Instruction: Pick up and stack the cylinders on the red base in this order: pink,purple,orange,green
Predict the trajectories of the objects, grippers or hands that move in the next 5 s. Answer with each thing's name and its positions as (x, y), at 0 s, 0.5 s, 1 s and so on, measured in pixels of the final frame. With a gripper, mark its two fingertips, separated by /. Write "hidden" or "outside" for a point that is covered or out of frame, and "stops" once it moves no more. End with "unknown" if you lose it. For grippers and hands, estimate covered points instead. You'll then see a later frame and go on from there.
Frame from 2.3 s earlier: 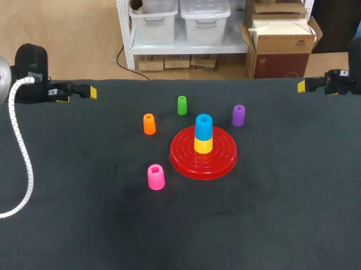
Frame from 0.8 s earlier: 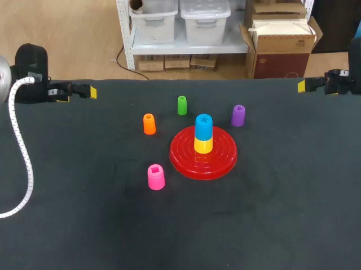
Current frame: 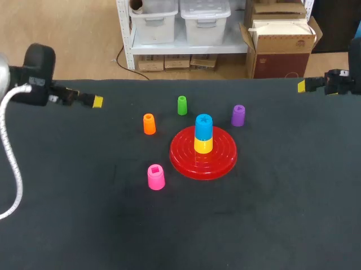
robot's left gripper: (78, 98)/(99, 105) (82, 109)/(89, 129) (88, 105)/(86, 132) (90, 103)/(87, 129) (94, 103)/(92, 128) stops
robot's right gripper: (301, 89)/(326, 91) (301, 89)/(326, 91) (301, 89)/(326, 91) (301, 89)/(326, 91) (301, 89)/(326, 91) (301, 89)/(326, 91) (251, 95)/(276, 89) (202, 115)/(221, 97) (205, 119)/(213, 95) (166, 139)/(169, 111) (171, 168)/(169, 140)

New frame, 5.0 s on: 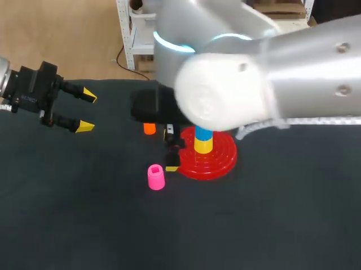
pink cylinder: (156, 177) (156, 177) (156, 177) (156, 177) (156, 177) (156, 177) (162, 163) (179, 131) (208, 119) (207, 114) (204, 114)
robot's right gripper: (171, 168)/(169, 140) (153, 179)/(153, 151) (157, 186)/(159, 159) (154, 186)/(156, 158) (155, 187)/(158, 159) (155, 184)/(158, 161) (155, 170)/(157, 158) (180, 126)/(184, 114) (208, 116)/(213, 106) (206, 114)/(210, 104) (205, 110)/(209, 101)

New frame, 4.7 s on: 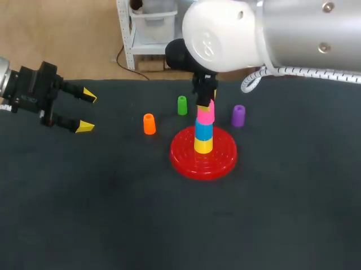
pink cylinder: (206, 112) (203, 116) (202, 119) (202, 117) stops
robot's right gripper: (206, 110)/(210, 100) (202, 112)/(206, 102) (200, 118)/(206, 109) (208, 108)/(224, 84) (223, 108)/(242, 85) (237, 115)/(254, 93) (248, 115)/(256, 94) (244, 116)/(249, 97) (240, 117)/(245, 98) (239, 121)/(243, 101) (239, 120)/(243, 104)

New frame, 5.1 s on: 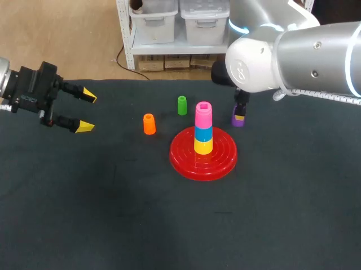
purple cylinder: (238, 116) (238, 116) (238, 116) (238, 116) (238, 116) (238, 116) (234, 104) (225, 91) (213, 89) (204, 94) (203, 99)
robot's right gripper: (239, 119)/(242, 105) (241, 99)/(241, 98) (241, 104)/(242, 99) (238, 117)/(240, 97) (239, 120)/(241, 99) (239, 117)/(241, 105) (235, 103)/(235, 95) (232, 90)/(229, 81) (217, 85)/(215, 77) (207, 94)/(205, 86) (204, 94)/(202, 86)

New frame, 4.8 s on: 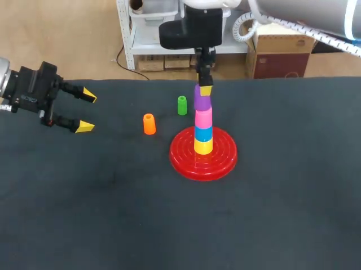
purple cylinder: (202, 97) (204, 101) (204, 106) (208, 108) (206, 102) (206, 102) (206, 102) hidden hidden hidden hidden
robot's right gripper: (205, 94)/(203, 86) (205, 97)/(204, 89) (204, 104)/(203, 96) (210, 108)/(211, 99) (201, 104)/(200, 83) (164, 105)/(158, 80) (142, 123)/(140, 101) (143, 134)/(144, 112) (149, 132)/(152, 111) (149, 130)/(151, 112) (150, 124)/(151, 116)

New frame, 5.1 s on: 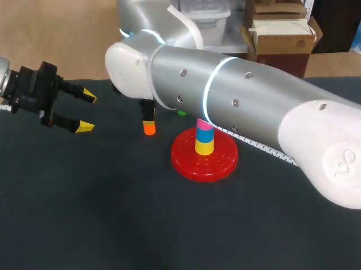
orange cylinder: (149, 124) (149, 124) (156, 90) (180, 70) (205, 79) (213, 85) (215, 83) (210, 82) (204, 85) stops
robot's right gripper: (150, 124)/(151, 117) (150, 122)/(151, 115) (154, 89)/(154, 82) (180, 58)/(182, 51) (208, 74)/(210, 68) (212, 79)/(214, 71) (218, 79)/(220, 71) (212, 77)/(214, 70) (205, 80)/(206, 73) (203, 91)/(205, 84) (204, 92)/(208, 80)

